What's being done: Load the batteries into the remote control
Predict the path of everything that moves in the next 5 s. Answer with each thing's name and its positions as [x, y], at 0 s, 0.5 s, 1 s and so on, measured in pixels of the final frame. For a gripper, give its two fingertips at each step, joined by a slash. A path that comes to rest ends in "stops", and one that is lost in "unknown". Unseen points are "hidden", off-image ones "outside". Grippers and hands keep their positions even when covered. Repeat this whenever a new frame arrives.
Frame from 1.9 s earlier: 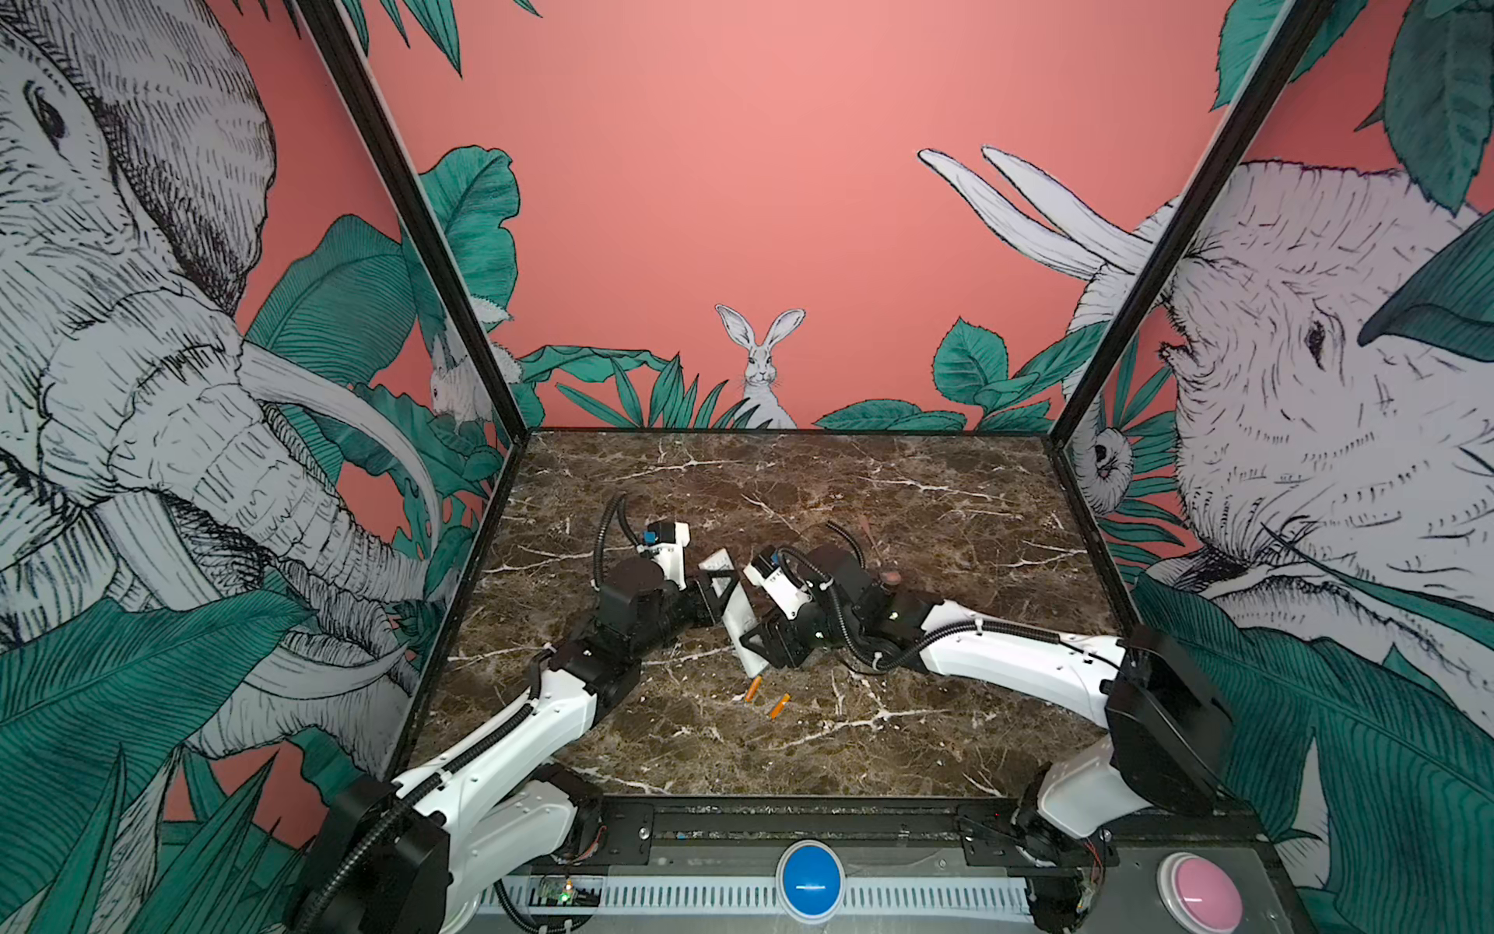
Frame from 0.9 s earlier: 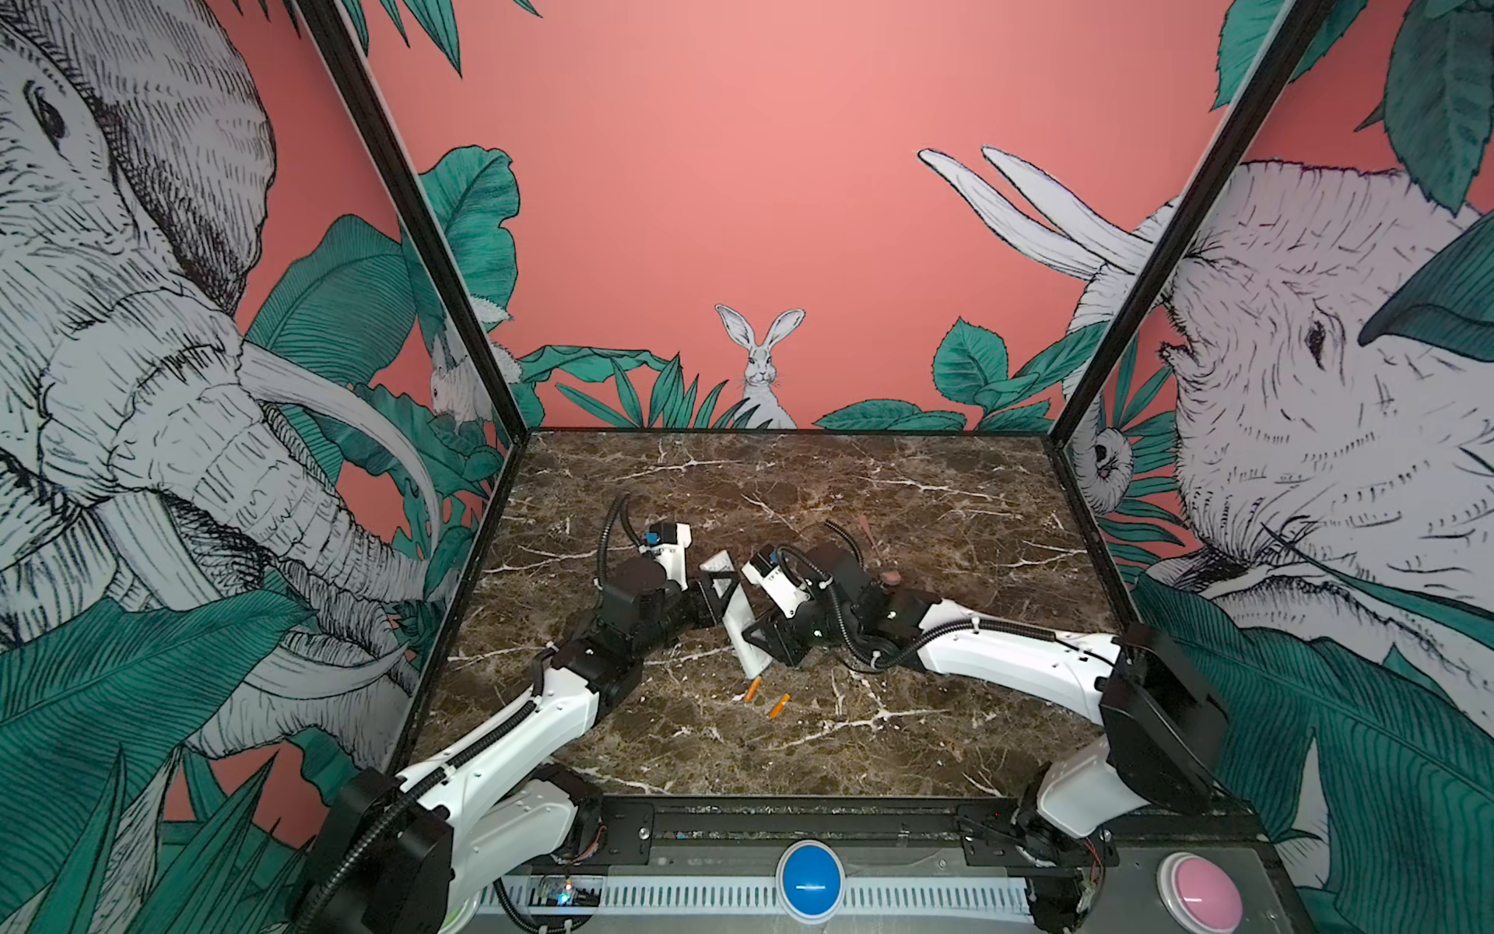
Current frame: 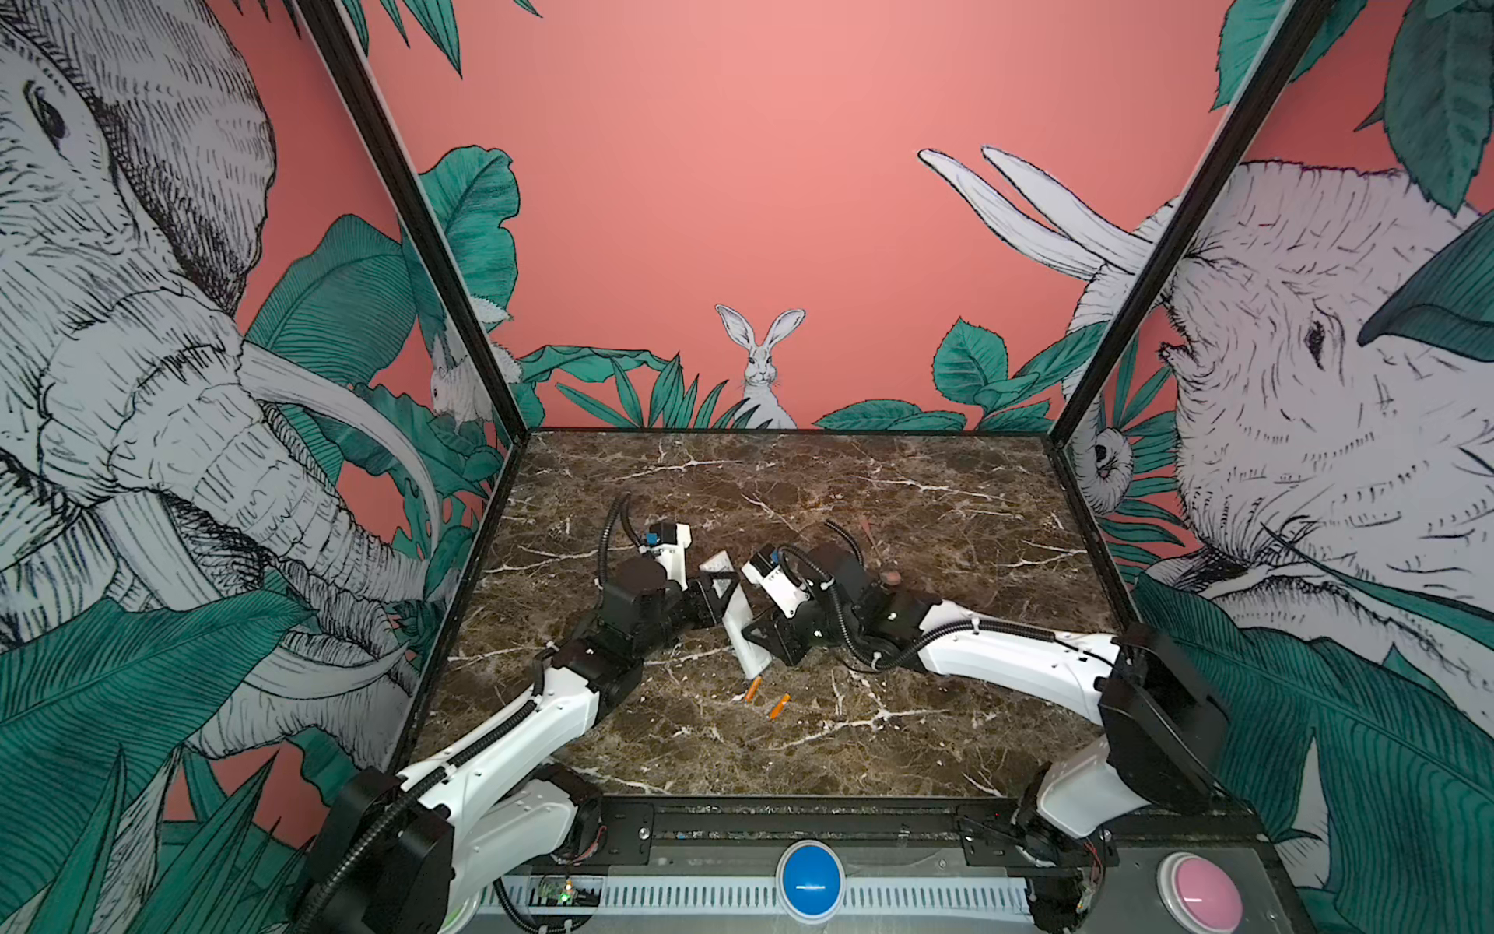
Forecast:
white remote control: [735, 614] [735, 614] [733, 616] [729, 624] [724, 632] [718, 641] [716, 647] [713, 649] [708, 647] [698, 647] [696, 652]
robot's left gripper: [733, 579]/[739, 578] [733, 579]/[739, 577] [728, 581]/[734, 579] [723, 585]/[730, 583] [715, 588]/[722, 587] [717, 602]/[723, 602] [715, 612]/[722, 612] [715, 613]/[722, 613] [711, 612]/[718, 612] [696, 610]/[703, 610] [694, 613]/[701, 613]
robot's right gripper: [743, 635]/[750, 628] [745, 635]/[751, 629] [744, 635]/[750, 628] [760, 628]/[767, 621] [815, 652]/[823, 647] [834, 668]/[842, 663] [833, 669]/[844, 663] [833, 668]/[858, 656] [827, 659]/[853, 646] [805, 675]/[828, 663] [789, 686]/[811, 676]

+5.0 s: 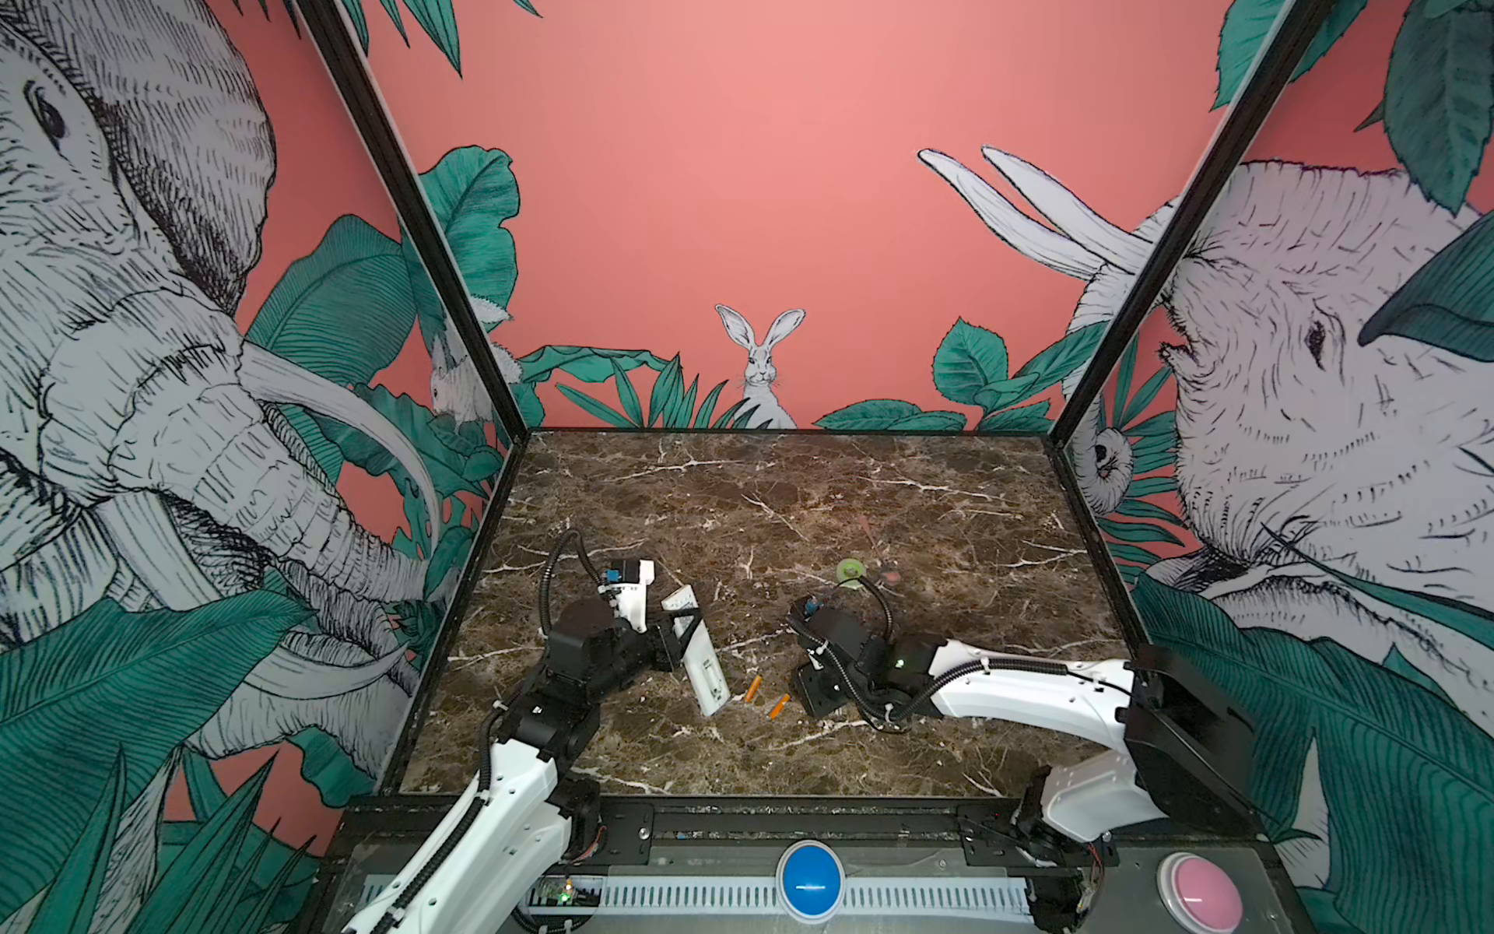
robot's right gripper: [790, 686]/[813, 676] [783, 685]/[805, 676] [770, 691]/[802, 686] [766, 702]/[799, 698] [762, 708]/[797, 704] [760, 705]/[787, 703] [766, 707]/[783, 706] [778, 707]/[781, 707] [807, 709]/[809, 708] [807, 718]/[809, 717] [808, 723]/[812, 720]

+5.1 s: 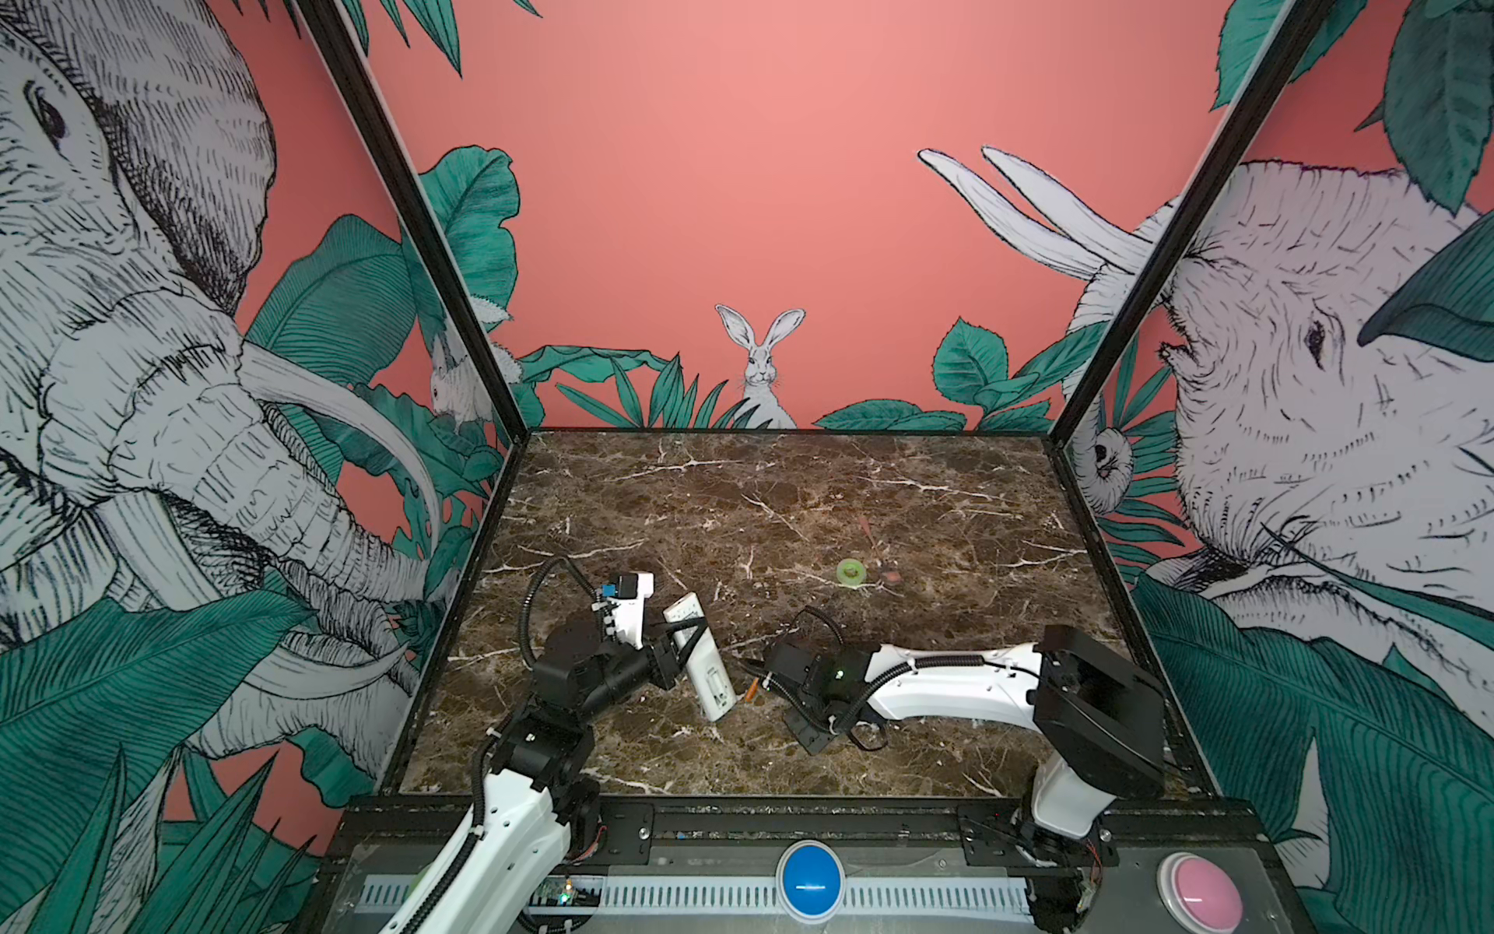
robot's right gripper: [808, 724]/[813, 719] [809, 723]/[814, 719] [818, 719]/[819, 717] [781, 671]/[783, 669] [750, 678]/[752, 676] [743, 689]/[745, 687] stops

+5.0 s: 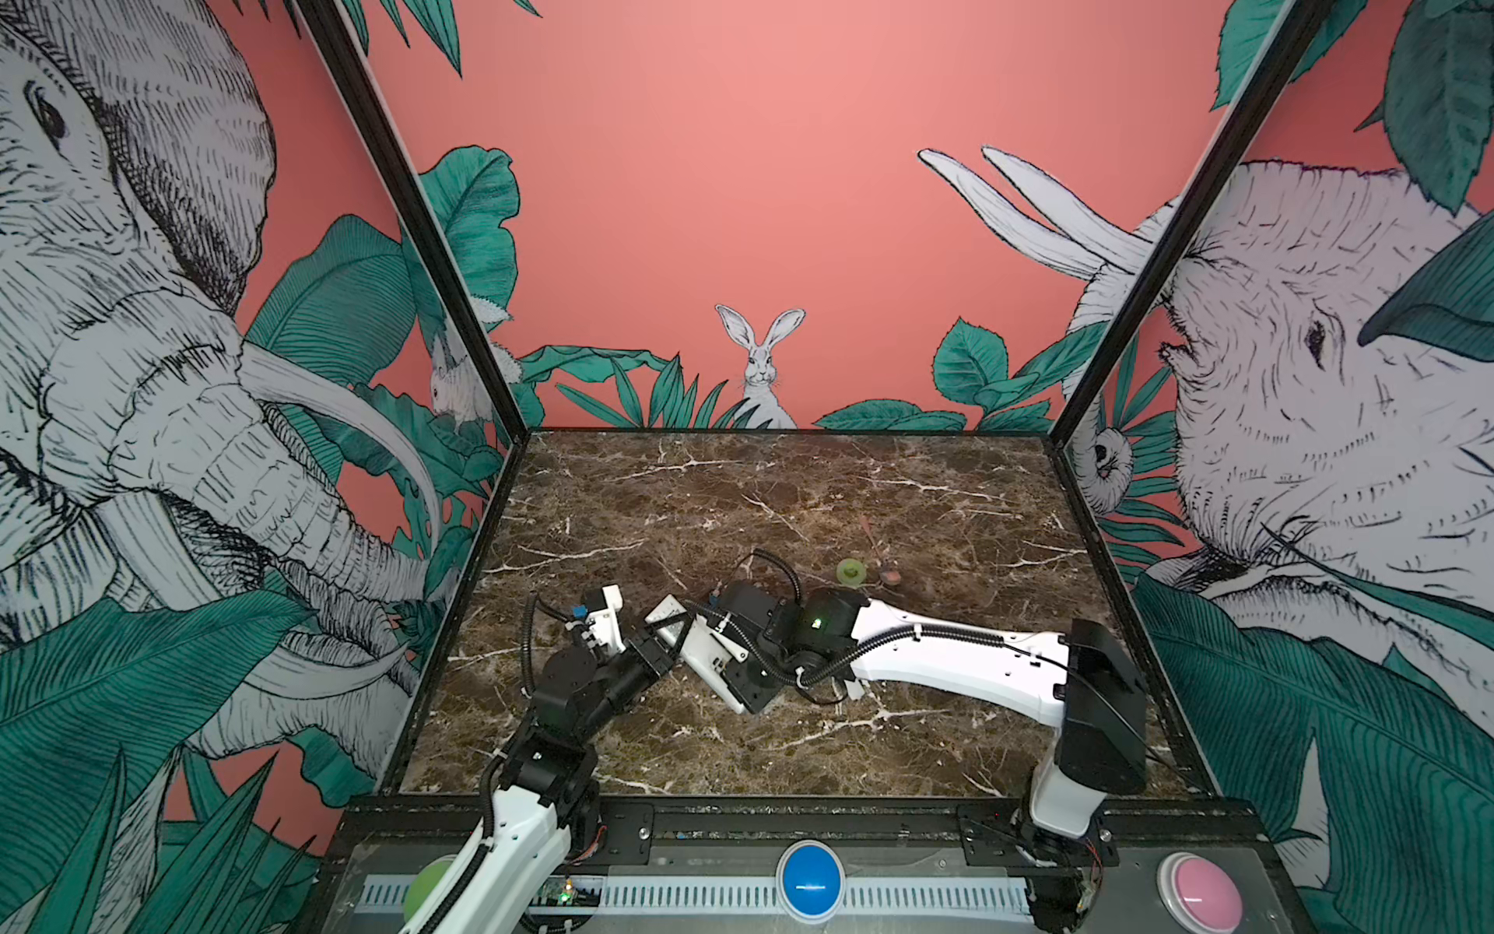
white remote control: [700, 654] [702, 656] [708, 661] [717, 668] stops
robot's left gripper: [689, 621]/[692, 618] [692, 622]/[694, 619] [696, 624]/[699, 621] [713, 631]/[717, 628] [723, 641]/[726, 639] stops
robot's right gripper: [735, 683]/[743, 676] [731, 683]/[746, 671] [744, 672]/[759, 654] [757, 714]/[757, 686] [762, 739]/[754, 708] [760, 748]/[752, 724] [753, 749]/[746, 729] [754, 746]/[747, 726] [753, 740]/[747, 722] stops

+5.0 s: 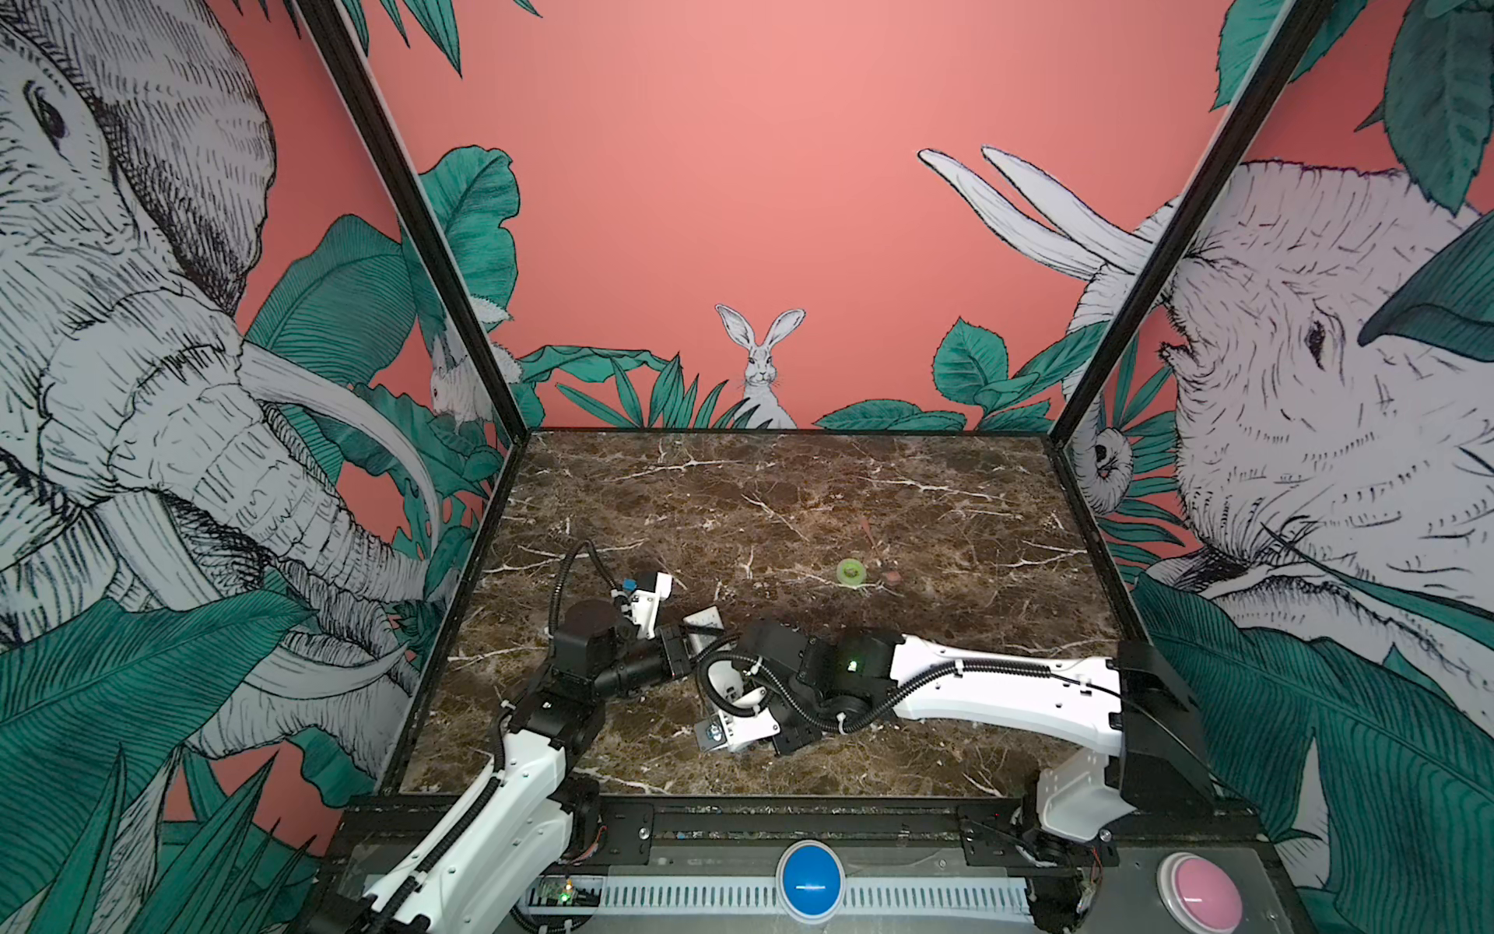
white remote control: [719, 677] [719, 675] [719, 672] [719, 672] [719, 670] [709, 668] [693, 670] [675, 668] [668, 668] stops
orange battery: hidden hidden hidden hidden hidden hidden [710, 696] [693, 692] [687, 690] stops
robot's left gripper: [723, 639]/[727, 637] [722, 637]/[726, 635] [722, 635]/[726, 633] [723, 633]/[727, 631] [722, 634]/[726, 632] [706, 630]/[710, 627] [689, 632]/[693, 629] [669, 632]/[674, 630] [652, 636]/[658, 633] stops
robot's right gripper: [750, 730]/[746, 718] [748, 724]/[745, 713] [748, 721]/[746, 711] [738, 713]/[735, 704] [737, 710]/[734, 696] [741, 723]/[741, 683] [772, 713]/[772, 671] [754, 708]/[751, 671] [746, 706]/[742, 675] [750, 708]/[746, 680] [752, 703]/[750, 687]

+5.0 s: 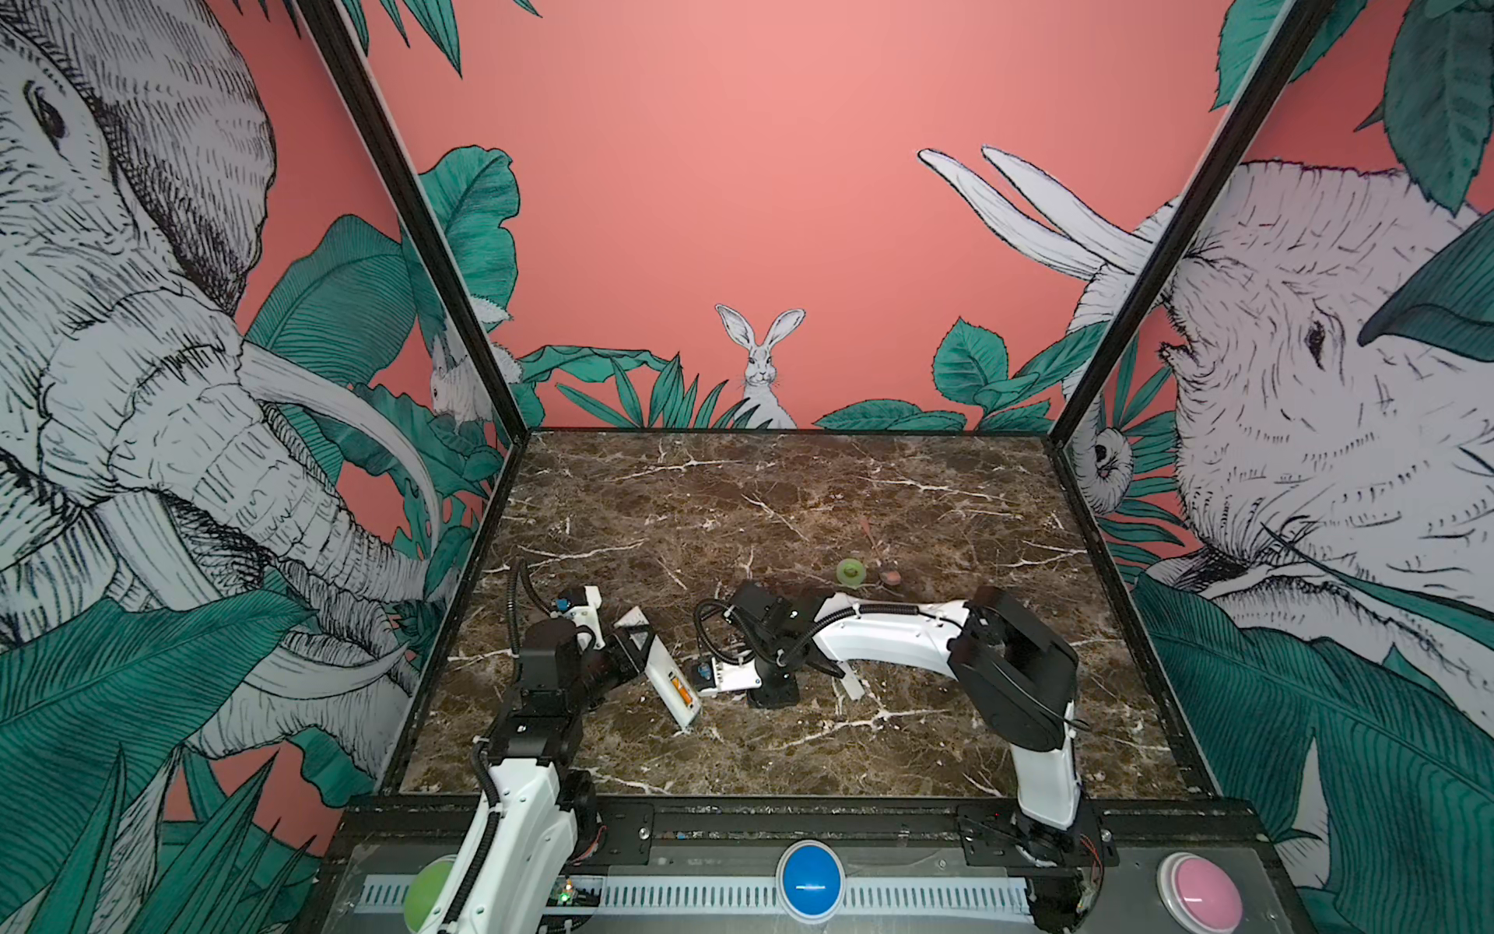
white remote control: [658, 668] [661, 665] [663, 661] [668, 661] [671, 660] [672, 658] [673, 658] [675, 655] [678, 652] [682, 645] [690, 641]
orange battery: [679, 689] [682, 686] [686, 684] [691, 686] [695, 685] [696, 684] [697, 683] [698, 681] [699, 678] [705, 669] [713, 665]
robot's left gripper: [648, 633]/[654, 629] [651, 631]/[656, 627] [654, 628]/[660, 625] [663, 626]/[668, 624] [665, 624]/[670, 622] [667, 624]/[672, 622] [667, 622]/[672, 620] [668, 621]/[673, 619] [669, 618]/[673, 616] [673, 608]/[676, 606] [680, 605]/[684, 603]
robot's right gripper: [752, 704]/[750, 686] [758, 691]/[758, 689] [784, 692]/[784, 691] [788, 689]/[789, 687] [787, 689]/[795, 681] [786, 680]/[791, 675] [788, 677]/[790, 676] [783, 673]/[785, 671] [775, 660]/[777, 658] [768, 649]/[769, 647] [727, 652]/[728, 649]

